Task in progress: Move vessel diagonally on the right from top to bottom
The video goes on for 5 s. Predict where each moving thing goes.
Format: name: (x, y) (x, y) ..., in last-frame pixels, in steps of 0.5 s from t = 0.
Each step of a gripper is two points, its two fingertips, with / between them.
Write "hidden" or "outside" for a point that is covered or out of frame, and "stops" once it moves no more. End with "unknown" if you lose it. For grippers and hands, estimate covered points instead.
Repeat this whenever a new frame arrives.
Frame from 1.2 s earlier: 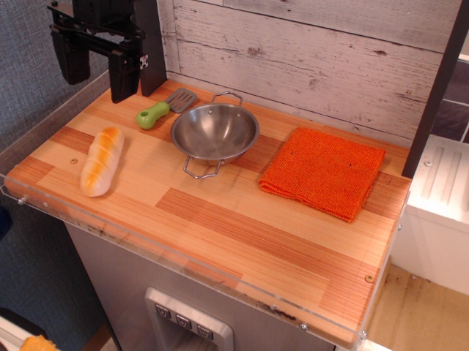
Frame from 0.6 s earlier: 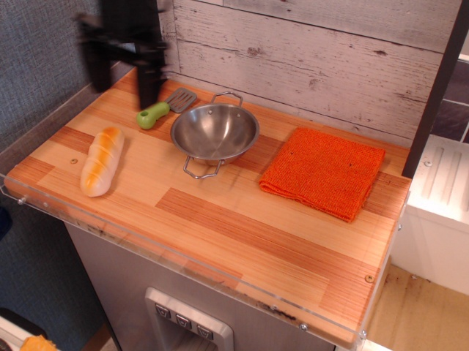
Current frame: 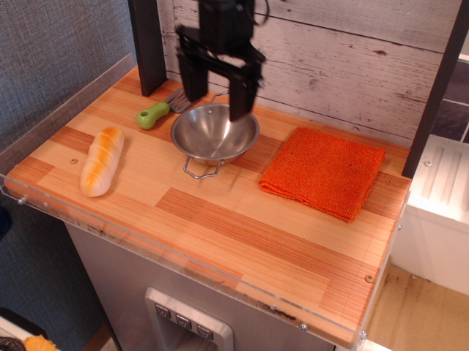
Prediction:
steel two-handled bowl: (215, 134) (215, 134) (215, 134) (208, 132) (203, 133) (199, 136) (205, 157) (223, 206) (237, 234) (243, 233) (248, 232)
black robot gripper: (196, 99)/(237, 119) (214, 124)/(254, 143) (218, 144)/(255, 163) (220, 155)/(243, 168) (222, 156)/(237, 165) (221, 155)/(233, 162) (226, 178)/(236, 184) (240, 236)/(248, 243) (239, 252)/(251, 262) (217, 203)/(240, 220) (194, 154)/(229, 179)

